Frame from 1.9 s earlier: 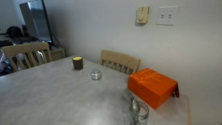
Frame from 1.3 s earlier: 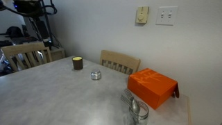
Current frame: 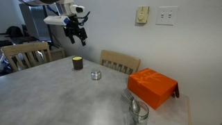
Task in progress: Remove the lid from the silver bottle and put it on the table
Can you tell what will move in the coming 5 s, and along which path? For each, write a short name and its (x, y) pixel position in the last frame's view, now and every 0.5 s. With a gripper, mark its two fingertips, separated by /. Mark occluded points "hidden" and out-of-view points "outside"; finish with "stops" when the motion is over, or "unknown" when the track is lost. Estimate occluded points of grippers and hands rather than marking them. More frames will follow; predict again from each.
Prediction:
gripper: (84, 45)/(74, 43) (86, 48)/(76, 46) (86, 61)/(77, 58) (95, 64)/(87, 61) (97, 63)/(90, 60) (97, 66)/(89, 63) (99, 71)/(92, 68) (98, 72)/(91, 68) (97, 71)/(91, 67) (98, 72)/(91, 69) (97, 73)/(91, 70)

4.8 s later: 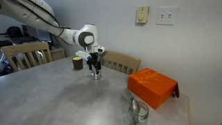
silver lid: (96, 71) (94, 70) (94, 68) (88, 58) (80, 52) (72, 60) (72, 68) (78, 74) (79, 75) stops
gripper: (97, 74)/(91, 70) (96, 72)/(91, 70) (97, 70)/(92, 68) (96, 59)/(91, 58) (83, 54)/(77, 52) (72, 62)/(67, 59) (73, 72)/(69, 68) (79, 77)/(76, 74) (80, 78)/(77, 74) (82, 77)/(78, 72) (87, 68)/(82, 65)

